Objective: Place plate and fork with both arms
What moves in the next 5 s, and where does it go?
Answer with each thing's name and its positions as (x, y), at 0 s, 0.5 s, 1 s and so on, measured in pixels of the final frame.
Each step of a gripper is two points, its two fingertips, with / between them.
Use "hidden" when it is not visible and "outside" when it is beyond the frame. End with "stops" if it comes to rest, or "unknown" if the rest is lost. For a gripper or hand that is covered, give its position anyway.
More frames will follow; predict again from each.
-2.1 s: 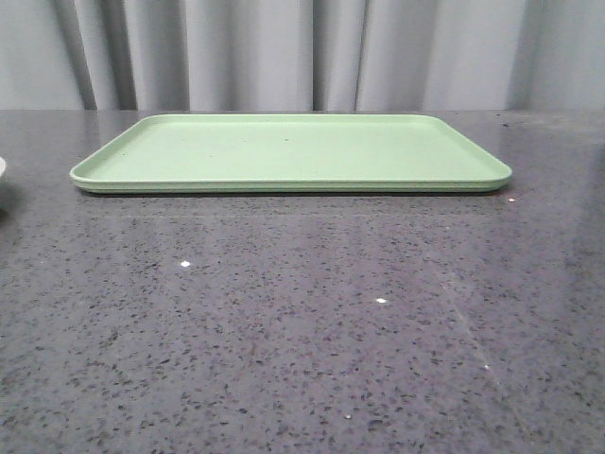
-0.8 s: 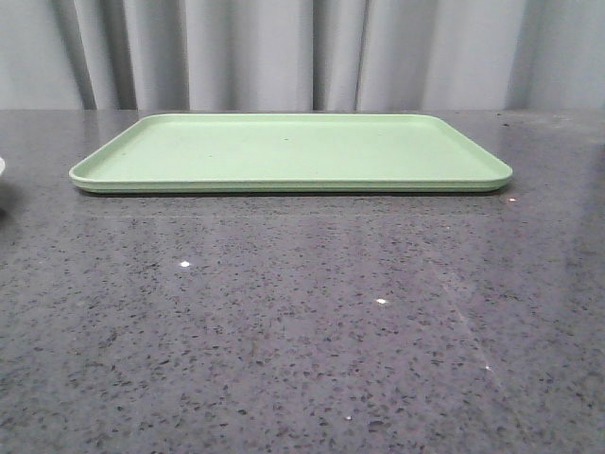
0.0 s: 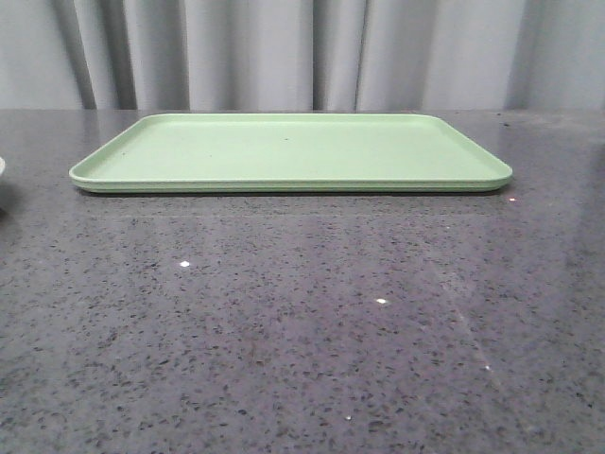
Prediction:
cream plate: (2, 167) (2, 167) (2, 167) (2, 167) (2, 167) (2, 167) (2, 167) (1, 165) (0, 161) (5, 167) (13, 125)

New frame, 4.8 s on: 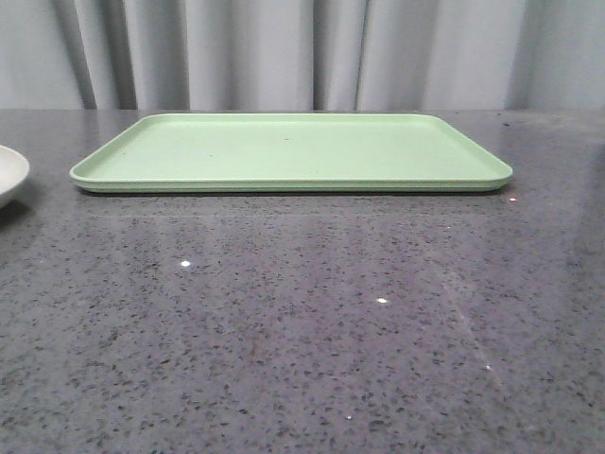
cream plate: (9, 175) (16, 72) (91, 58) (167, 44) (232, 43) (260, 94) (277, 137) stops
yellow fork: hidden hidden hidden hidden (268, 35) (290, 90) (303, 135) stops
light blue spoon: hidden hidden hidden hidden (211, 40) (238, 91) (255, 135) stops
robot's left gripper: outside outside outside outside outside (163, 52)/(165, 51) (167, 75)/(169, 74) (167, 75)/(169, 74) (154, 82)/(183, 65) (109, 34)/(150, 16) outside

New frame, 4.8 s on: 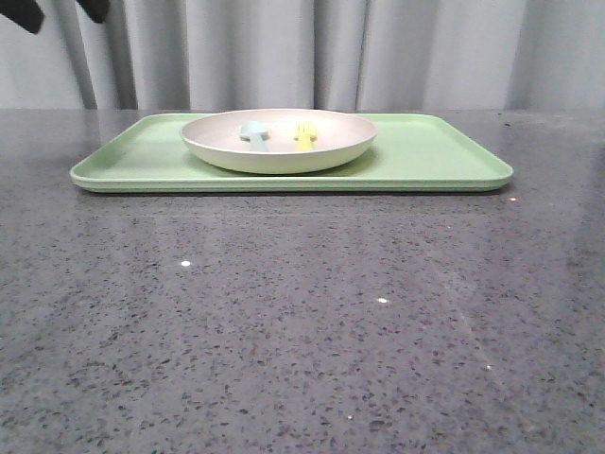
yellow fork: (304, 138) (304, 138) (304, 138) (304, 138) (304, 138) (304, 138) (304, 138) (304, 138) (305, 138) (309, 135) (310, 113)
robot's right gripper: outside outside outside outside outside outside (288, 67)/(339, 70) (278, 123)/(327, 126) (273, 144)/(322, 147) (287, 144)/(305, 146) (287, 138)/(305, 140)

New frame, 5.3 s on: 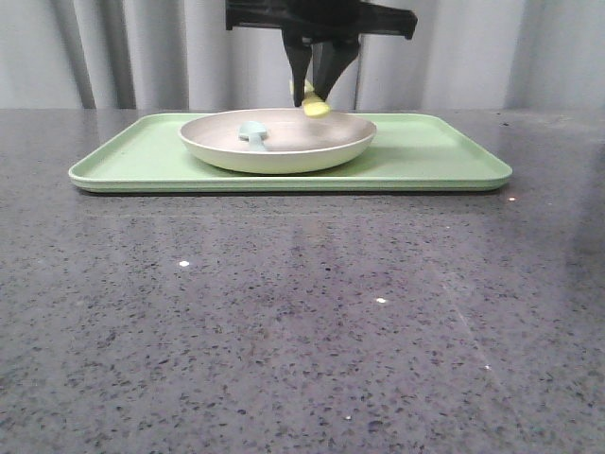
yellow fork: (310, 99) (322, 70) (356, 49) (390, 61) (404, 103) (417, 145) (420, 155) stops
robot's right gripper: (286, 95)/(304, 97) (288, 63)/(306, 64) (330, 38)/(347, 40) (384, 61)/(401, 62) (412, 127)/(429, 127) (399, 146)/(416, 147) (399, 153)/(416, 155) (390, 153)/(425, 156) (419, 70)/(463, 72) outside outside

